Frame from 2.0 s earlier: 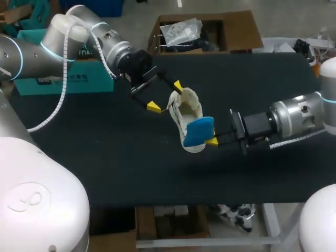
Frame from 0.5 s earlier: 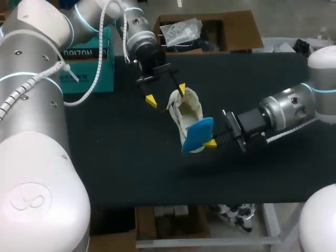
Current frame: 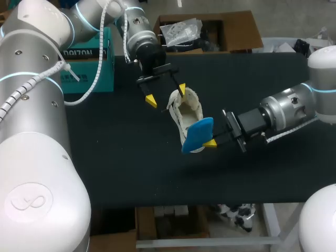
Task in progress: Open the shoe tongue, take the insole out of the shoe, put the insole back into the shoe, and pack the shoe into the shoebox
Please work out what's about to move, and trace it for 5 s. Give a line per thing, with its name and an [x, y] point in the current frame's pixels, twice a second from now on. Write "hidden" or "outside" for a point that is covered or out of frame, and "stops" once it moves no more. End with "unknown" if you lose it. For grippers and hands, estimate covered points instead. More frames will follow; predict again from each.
blue and white insole: [194, 130] [193, 128] [192, 125] stops
robot's left gripper: [169, 96] [170, 94] [165, 106] [166, 110] [173, 120] [179, 122] [182, 121] [183, 121] [185, 119] [184, 119] [182, 117]
robot's right gripper: [206, 144] [204, 142] [205, 135] [206, 135] [204, 133] [201, 132] [203, 128] stops

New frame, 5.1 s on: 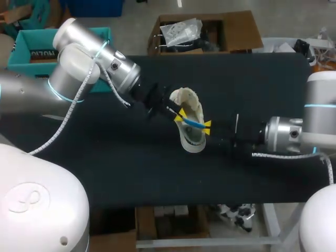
robot's right gripper: [204, 129] [204, 129] [202, 127] [202, 128] [200, 129] [201, 125] [201, 124] [200, 125] [200, 130] [200, 125] [198, 125]

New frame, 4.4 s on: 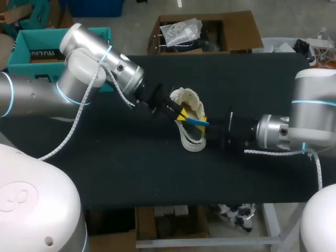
robot's left gripper: [185, 116] [186, 117] [187, 118] [187, 119] [187, 118] [188, 119] [185, 117] [172, 107] [162, 105] [152, 103] [143, 104]
robot's right gripper: [200, 126] [199, 125] [198, 127] [199, 126] [198, 124] [199, 125] [199, 128] [197, 135] [196, 130] [192, 129] [191, 133]

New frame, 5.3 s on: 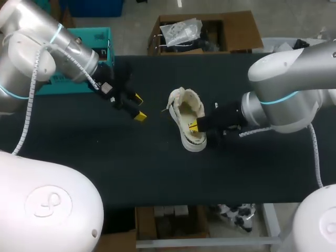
white sneaker: [188, 119] [188, 119] [188, 119] [188, 119] [188, 119] [187, 118] [184, 115] [177, 109] [165, 99] [129, 45] [77, 20]
blue and white insole: [190, 121] [190, 121] [190, 121] [190, 121] [190, 121] [188, 121] [184, 119] [176, 113] [160, 102] [122, 49] [72, 22]
robot's left gripper: [140, 107] [141, 108] [155, 115] [162, 114] [172, 115] [177, 114] [177, 111] [169, 101] [153, 86] [113, 32] [65, 0]
robot's right gripper: [194, 129] [204, 120] [220, 124] [228, 119] [246, 116] [246, 115] [246, 115] [259, 109] [264, 108] stops

